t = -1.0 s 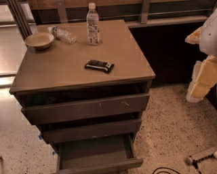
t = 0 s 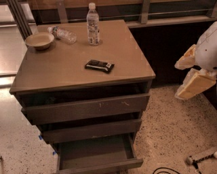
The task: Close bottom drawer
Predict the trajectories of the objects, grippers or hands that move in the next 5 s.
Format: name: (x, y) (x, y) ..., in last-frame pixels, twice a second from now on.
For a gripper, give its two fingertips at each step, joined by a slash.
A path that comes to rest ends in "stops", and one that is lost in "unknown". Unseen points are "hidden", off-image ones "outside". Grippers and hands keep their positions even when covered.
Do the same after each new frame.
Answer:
robot gripper with yellow fingers: (176, 66)/(176, 96) (162, 120)/(163, 124) (158, 135)/(159, 139) (153, 142)/(153, 146) (140, 158)/(141, 161) (133, 164)/(134, 168) (131, 167)/(131, 170) (125, 171)/(126, 173) (117, 173)/(118, 173) stops

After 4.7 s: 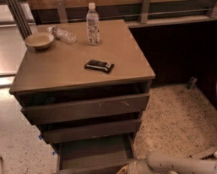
dark gray wooden drawer: (97, 155) (97, 155) (97, 155) (97, 155) (97, 155) (97, 155) (97, 154) (96, 151) (95, 148) (95, 145) (94, 144)
robot gripper with yellow fingers: (116, 173)/(117, 173) (116, 173)/(116, 173) (116, 173)/(116, 173) (115, 173)/(116, 173) (115, 172)/(115, 173) (115, 170)/(115, 173) (116, 167)/(116, 169) (116, 162)/(116, 164) (115, 156)/(115, 158) (114, 150)/(114, 152) (112, 147)/(112, 149)

